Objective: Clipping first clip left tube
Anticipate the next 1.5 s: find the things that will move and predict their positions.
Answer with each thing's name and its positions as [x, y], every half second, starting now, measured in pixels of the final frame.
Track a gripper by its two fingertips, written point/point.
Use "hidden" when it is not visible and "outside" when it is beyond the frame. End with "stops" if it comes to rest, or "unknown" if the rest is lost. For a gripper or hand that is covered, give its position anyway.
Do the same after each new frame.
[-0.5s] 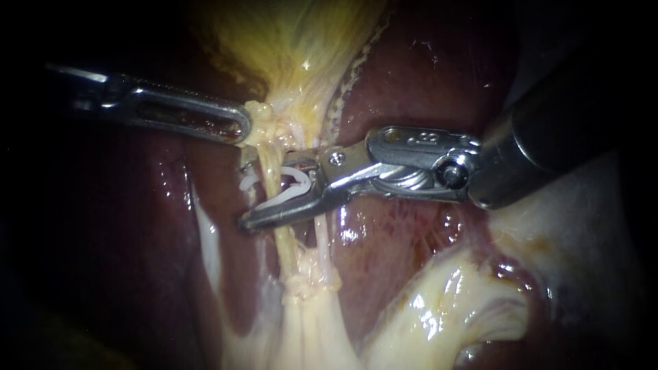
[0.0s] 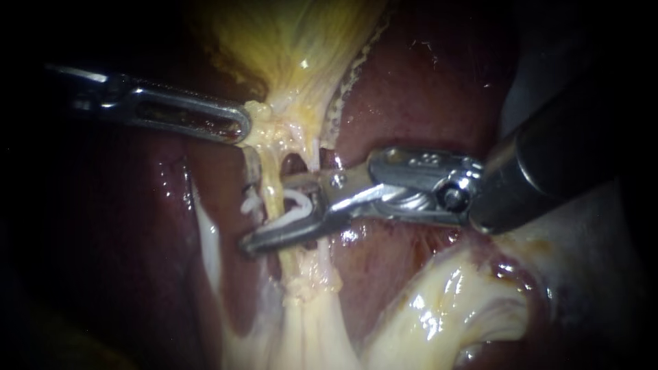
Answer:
white surgical clip: [279, 210] [280, 275] [279, 277] hidden
right gripper: [242, 248]/[246, 191] [250, 319]/[248, 261] [247, 312]/[246, 271] [245, 297]/[246, 279]

